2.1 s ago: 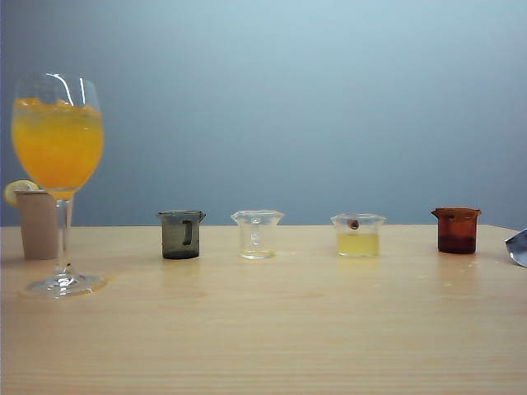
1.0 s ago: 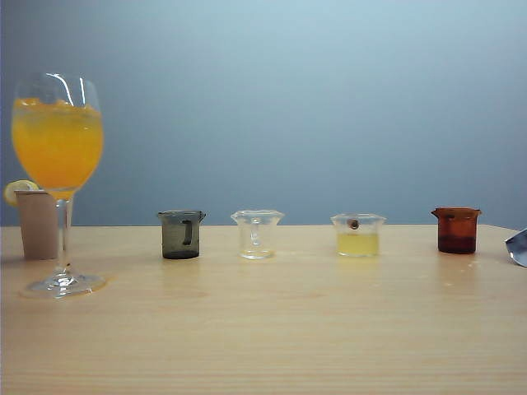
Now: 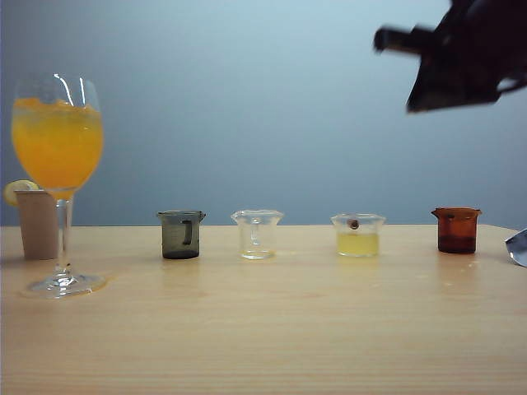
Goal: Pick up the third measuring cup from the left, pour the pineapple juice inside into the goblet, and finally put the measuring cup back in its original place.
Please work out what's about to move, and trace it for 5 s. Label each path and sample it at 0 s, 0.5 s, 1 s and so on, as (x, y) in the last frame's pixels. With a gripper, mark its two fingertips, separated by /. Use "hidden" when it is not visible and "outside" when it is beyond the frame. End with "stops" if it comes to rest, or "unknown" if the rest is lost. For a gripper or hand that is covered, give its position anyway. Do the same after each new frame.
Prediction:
clear measuring cup with wooden handle: (358, 235) (358, 235) (358, 235) (358, 235) (358, 235) (361, 235) (359, 224) (338, 187) (325, 130) (285, 88) (231, 48)
robot's right gripper: (408, 112)/(411, 112) (377, 213)/(379, 213) (337, 234)/(395, 237) (332, 236)/(389, 240) (327, 239)/(383, 244) (337, 239)/(391, 246) (342, 238)/(378, 242) (312, 193)/(345, 196) (302, 125)/(336, 131) (263, 93)/(297, 100) (198, 51)/(235, 63)

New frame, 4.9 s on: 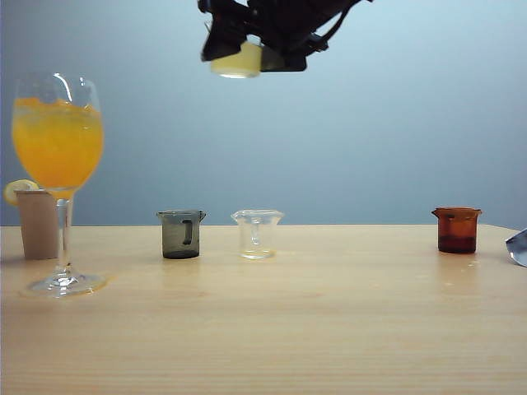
clear measuring cup with wooden handle: (236, 51) (206, 36) (150, 52) (133, 51) (126, 40) (114, 36) (114, 37) (116, 38) (117, 37) (115, 36) (110, 36)
robot's left gripper: outside outside (10, 21)/(10, 21) stops
robot's right gripper: (205, 54)/(242, 65) (174, 35)/(211, 49) (118, 56)/(158, 68) (102, 59)/(144, 68) (93, 45)/(135, 51) (82, 44)/(125, 48) (84, 48)/(123, 45) (91, 52)/(128, 44) (92, 43)/(129, 36) (89, 49)/(125, 42) (88, 52)/(121, 38)

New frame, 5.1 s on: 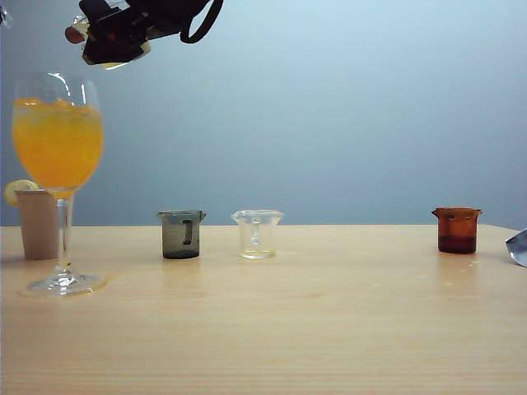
clear measuring cup with wooden handle: (110, 36) (109, 36) (108, 36) (105, 34) (103, 33) (103, 28) (105, 24) stops
robot's right gripper: (89, 53)/(121, 38) (92, 55)/(121, 36) (90, 56)/(117, 33) (92, 57)/(117, 32) (93, 58)/(116, 31) (92, 51)/(114, 22) (96, 43)/(117, 14) (92, 43)/(112, 11) (94, 44)/(111, 10) (95, 45)/(109, 8) (95, 45)/(106, 7)

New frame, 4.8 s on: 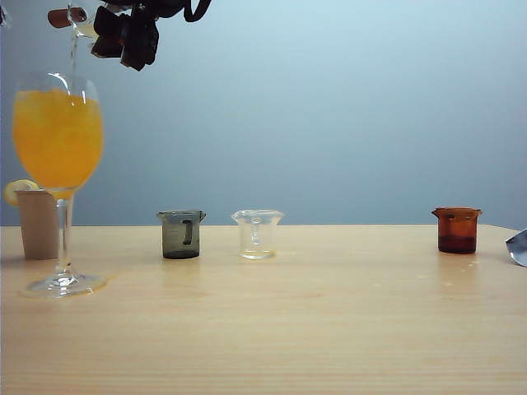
clear measuring cup with wooden handle: (103, 24) (100, 23) (98, 22) (97, 23) (96, 23) (91, 21) (92, 22) (90, 21) (150, 34) (222, 55) (320, 127)
robot's right gripper: (95, 46)/(107, 8) (94, 46)/(102, 5) (94, 46)/(97, 2) (96, 46)/(94, 1) (97, 47)/(92, 0) (93, 45)/outside (97, 47)/outside (89, 44)/(92, 0) (129, 49)/(162, 35) (202, 69)/(235, 69) (296, 125)/(330, 126)

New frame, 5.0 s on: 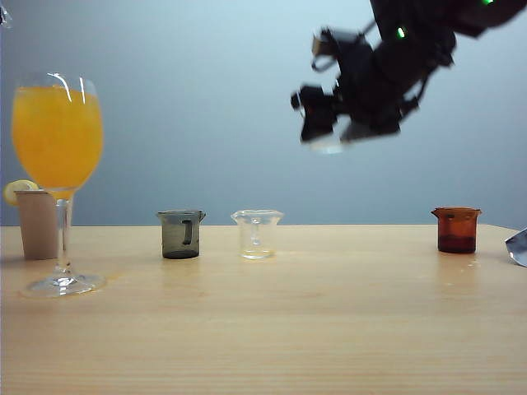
clear measuring cup with wooden handle: (325, 130) (351, 181) (345, 211) (345, 228) (347, 234) (341, 236) stops
robot's left gripper: (10, 21)/(10, 21) (10, 21)/(10, 21) (10, 21)/(10, 21) (10, 21)/(10, 21) (10, 21)/(10, 21) (10, 21)/(10, 21) (10, 21)/(10, 21) (10, 21)/(10, 21) (11, 20)/(11, 20) (30, 3)/(30, 3) outside
robot's right gripper: (301, 134)/(336, 136) (328, 188)/(366, 191) (318, 220)/(355, 222) (318, 238)/(354, 236) (324, 243)/(360, 242) (313, 244)/(365, 242) (316, 247)/(369, 246) (325, 234)/(366, 236) (347, 197)/(359, 198) (428, 44)/(430, 45) outside

